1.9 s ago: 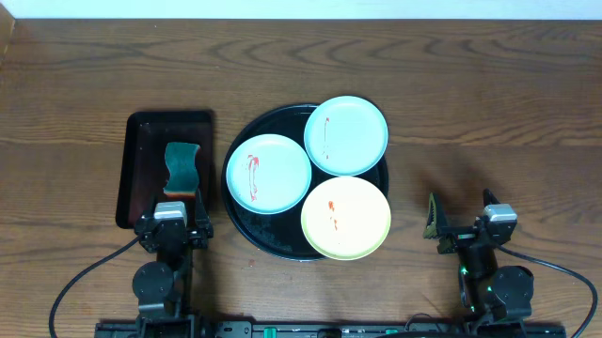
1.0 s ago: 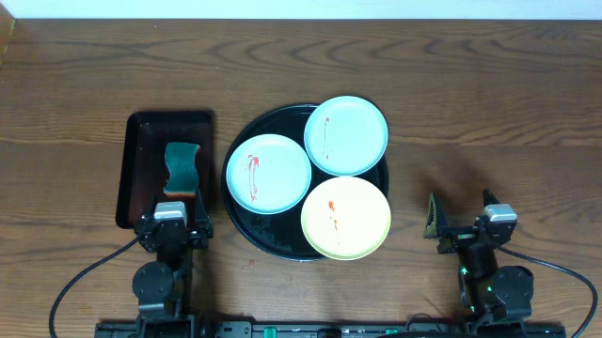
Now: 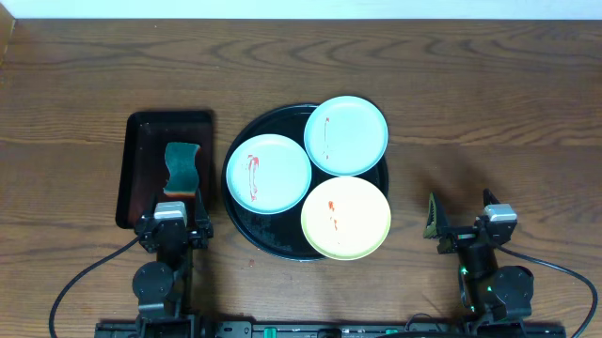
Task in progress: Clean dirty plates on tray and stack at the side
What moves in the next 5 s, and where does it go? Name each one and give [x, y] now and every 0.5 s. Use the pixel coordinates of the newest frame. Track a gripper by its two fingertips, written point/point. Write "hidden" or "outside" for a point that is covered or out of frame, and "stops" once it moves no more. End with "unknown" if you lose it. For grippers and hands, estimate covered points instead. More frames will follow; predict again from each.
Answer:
robot's left gripper: [157, 194]/[197, 191] [157, 194]/[197, 191] [157, 194]/[197, 191] [157, 194]/[197, 191] [164, 199]/[201, 195] [155, 179]/[194, 173] [155, 172]/[194, 164] [158, 174]/[197, 166] [151, 178]/[189, 167] [132, 175]/[170, 162] [128, 175]/[164, 161]
robot's right gripper: [433, 194]/[482, 191] [433, 194]/[482, 191] [433, 193]/[483, 191] [434, 193]/[484, 191] [428, 195]/[477, 188] [435, 177]/[488, 171] [423, 147]/[474, 139] [393, 131]/[433, 123] [330, 141]/[355, 140] [310, 157]/[327, 159] [305, 171]/[317, 171]

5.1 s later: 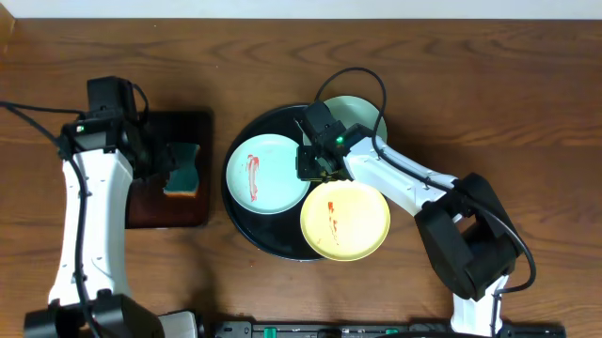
green and orange sponge: [182, 169] [182, 169] [182, 169] [182, 169] [182, 169] [182, 169] [181, 171] [174, 162] [176, 158] [183, 158] [232, 164]
robot's left gripper: [130, 175]/[166, 161] [128, 172]/[164, 158] [128, 172]/[164, 158] [134, 172]/[168, 160] [158, 168]/[186, 163] [170, 170]/[194, 168] [182, 171]/[185, 170] [171, 156]/[174, 156] [168, 154]/[171, 153] [177, 155]/[179, 154] [237, 159]/[240, 159]

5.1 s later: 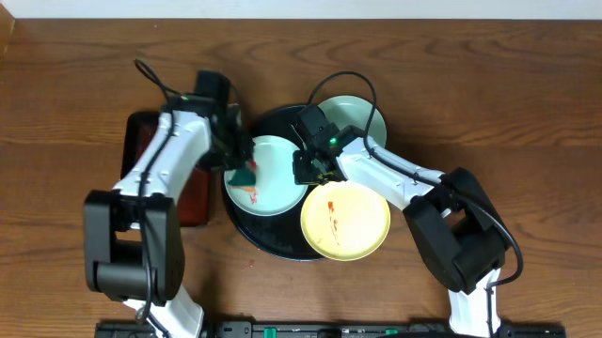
green and orange sponge: [240, 165] [252, 175] [259, 181] [252, 174] [250, 182] [232, 171] [215, 160] [201, 155] [194, 158] stops
light blue plate with thick red smear: [266, 176] [266, 176] [267, 180] [265, 181] [267, 186] [266, 184] [265, 182] [265, 182] [271, 178] [289, 150] [286, 129]
light blue plate with thin red streak: [345, 135] [345, 135] [340, 131] [338, 131] [332, 128] [334, 130] stops
yellow plate: [345, 219] [345, 219] [351, 214] [349, 214] [354, 209] [351, 211] [349, 214] stops
robot's left gripper: [241, 163]/[244, 163] [251, 176]/[253, 175] [267, 178]/[270, 178] [243, 176]/[246, 176] [262, 185]/[264, 185] [244, 167]/[247, 166] [215, 140]/[218, 139] [187, 150]/[190, 149] stops
robot's right gripper: [307, 174]/[307, 174] [307, 175]/[307, 175] [308, 175]/[308, 175] [306, 175]/[306, 175] [307, 176]/[307, 176] [306, 177]/[306, 177] [306, 178]/[306, 178] [305, 178]/[305, 178] [311, 164]/[311, 164] [327, 133]/[327, 133] [318, 130]/[318, 130]

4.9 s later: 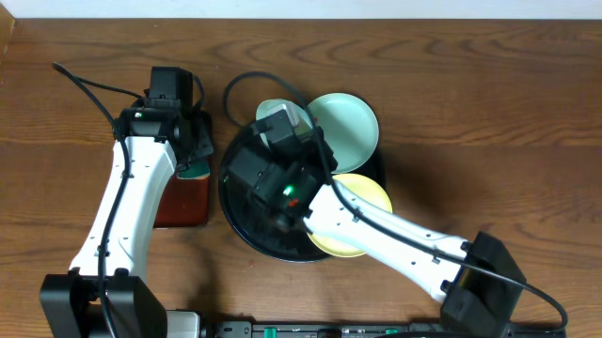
light blue plate with thick red smear: [284, 128] [295, 132] [304, 143] [430, 103] [437, 160] stops
yellow plate: [347, 215] [347, 215] [347, 215] [347, 215] [347, 215] [347, 215] [347, 215] [345, 217] [334, 215] [295, 197] [288, 202]
robot's right gripper: [319, 130]/[319, 130] [319, 134]/[319, 134] [347, 126]/[347, 126] [479, 116]/[479, 116] [478, 172]/[478, 172] [450, 162]/[466, 169] [386, 198]/[403, 198] [385, 213]/[392, 213] [376, 213]/[376, 213] [330, 198]/[330, 198] [319, 194]/[333, 194]

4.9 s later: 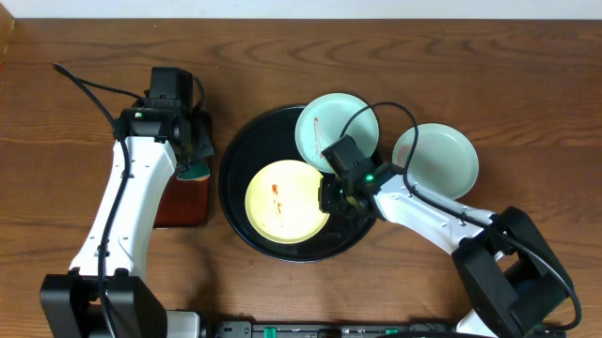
green and orange sponge: [194, 158] [202, 161] [223, 169] [264, 181] [275, 198] [273, 199] [265, 195] [289, 187] [287, 190] [285, 193] [260, 183]
robot's left gripper: [185, 151]/[188, 151] [195, 154]/[198, 153] [220, 162]/[223, 161] [263, 177]/[266, 177] [277, 199]/[280, 199] [269, 197]/[272, 197] [262, 195]/[265, 195] [292, 180]/[294, 181] [251, 185]/[254, 185] [290, 197]/[293, 197] [253, 181]/[255, 181]
robot's right gripper: [320, 199]/[334, 200] [323, 189]/[334, 188] [326, 194]/[326, 194] stops

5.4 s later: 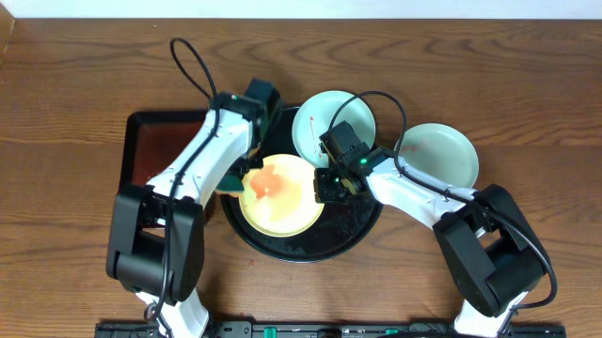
green and orange sponge: [235, 172] [214, 164] [198, 157] stops
yellow plate: [282, 195] [291, 193] [300, 186] [307, 156] [307, 156] [312, 157] [359, 153] [426, 156] [434, 162] stops
robot's left gripper: [224, 166]/[227, 166] [209, 156]/[212, 156] [190, 153]/[193, 152] stops
robot's right gripper: [322, 192]/[322, 192] [324, 194]/[324, 194] [344, 169]/[344, 169] [349, 155]/[349, 155] [350, 150]/[350, 150] [343, 160]/[343, 160] [405, 147]/[405, 147] [479, 167]/[479, 167] [464, 158]/[480, 165] [400, 91]/[419, 91] [356, 122]/[369, 119]

